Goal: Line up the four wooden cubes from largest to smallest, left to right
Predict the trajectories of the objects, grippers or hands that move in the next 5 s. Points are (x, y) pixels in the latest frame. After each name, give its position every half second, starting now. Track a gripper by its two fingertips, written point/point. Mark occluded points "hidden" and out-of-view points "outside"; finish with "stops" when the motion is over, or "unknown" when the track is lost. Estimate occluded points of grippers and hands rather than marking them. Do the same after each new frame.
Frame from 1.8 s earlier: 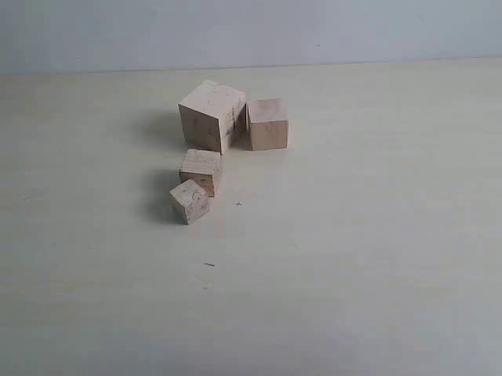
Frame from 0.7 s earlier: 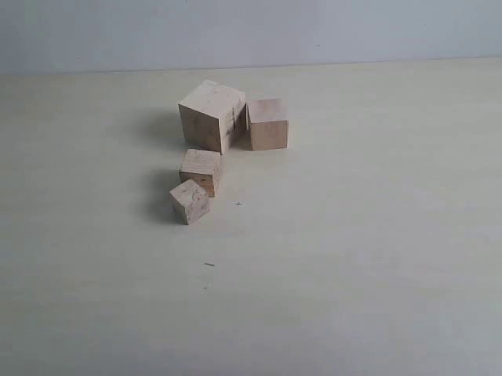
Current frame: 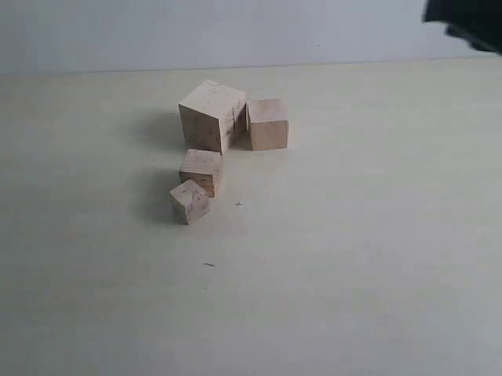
largest wooden cube: (213, 116) (213, 116) (213, 116) (212, 115) (181, 119) (121, 145) (114, 194) (111, 212) (111, 219) stops
robot's right gripper: (441, 27)/(442, 27) (231, 91)/(236, 90) (195, 105)/(241, 74) (196, 125)/(234, 94) (180, 112)/(214, 83) (96, 165)/(129, 122) (102, 221)/(129, 174) (102, 243)/(124, 193) (100, 260)/(130, 201) (214, 51)/(283, 41) (240, 101)/(300, 90)

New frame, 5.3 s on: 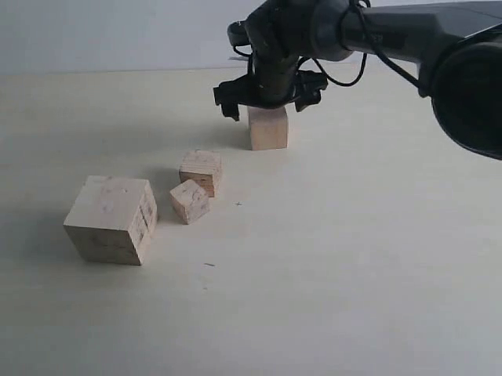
largest wooden cube: (111, 220) (111, 220) (111, 220) (111, 220) (111, 220) (111, 220) (111, 220) (109, 219) (105, 217) (102, 215) (100, 214)
second-largest wooden cube: (267, 124) (268, 125) (278, 98) (285, 33) (232, 129) (179, 233) (166, 253) (163, 232) (161, 220) (161, 218) (161, 216)
third-largest wooden cube: (201, 172) (201, 172) (201, 172) (201, 172) (201, 172) (201, 172) hidden hidden hidden hidden (209, 163)
robot's right gripper: (237, 116)/(296, 109) (246, 132)/(283, 129) (256, 103)/(296, 94) (256, 43)/(304, 30) (201, 174)/(239, 135) (182, 282)/(203, 234) (164, 285)/(175, 239) (165, 265)/(175, 221) (162, 252)/(169, 208) (161, 249)/(168, 205) (127, 194)/(151, 122)

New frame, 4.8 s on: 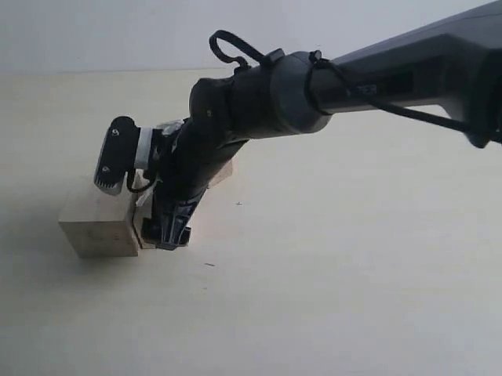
largest wooden cube: (100, 214) (100, 214) (100, 214) (100, 214) (100, 214) (100, 214) (94, 214) (91, 213) stops
second-largest wooden cube: (161, 216) (161, 216) (161, 216) (161, 216) (161, 216) (161, 216) (154, 217) (150, 216) stops
third-largest wooden cube: (209, 163) (209, 163) (209, 163) (210, 160) (228, 157) (228, 194) (199, 222) (194, 222) stops
robot's right gripper: (150, 242)/(164, 176) (168, 74)/(221, 19) (198, 157)/(250, 125) (199, 180)/(240, 152) (218, 138)/(242, 113) (245, 238)/(251, 203) (212, 246)/(216, 212) (206, 246)/(211, 213) (182, 145)/(205, 91) (178, 173)/(200, 130) (182, 182)/(201, 142)

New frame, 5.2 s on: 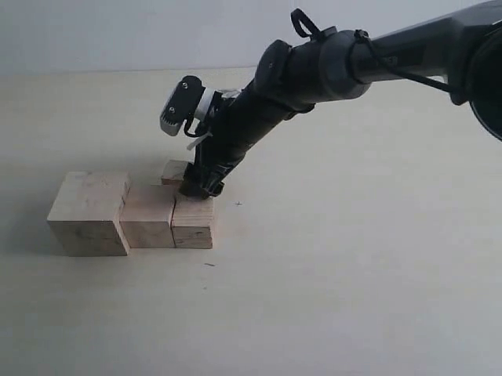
smallest wooden cube: (178, 179) (179, 174) (179, 166) (180, 164) (197, 146) (220, 120) (240, 106) (234, 164) (227, 222) (224, 226) (224, 226)
robot's right gripper: (185, 194)/(204, 154) (183, 173)/(193, 152) (183, 102)/(183, 101) (156, 142)/(186, 128) (145, 172)/(191, 148) (173, 123)/(199, 110) (255, 172)/(262, 138) (252, 244)/(257, 214) (227, 242)/(231, 213) (224, 242)/(227, 214) (214, 232)/(224, 170)

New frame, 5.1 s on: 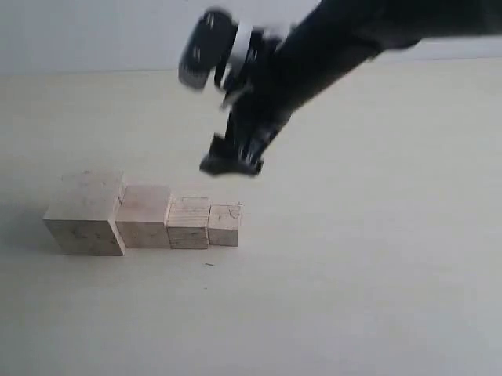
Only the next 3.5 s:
robot's right gripper: (206, 173)/(229, 107) (406, 35)/(411, 32) (449, 229)/(453, 226) outside outside stops

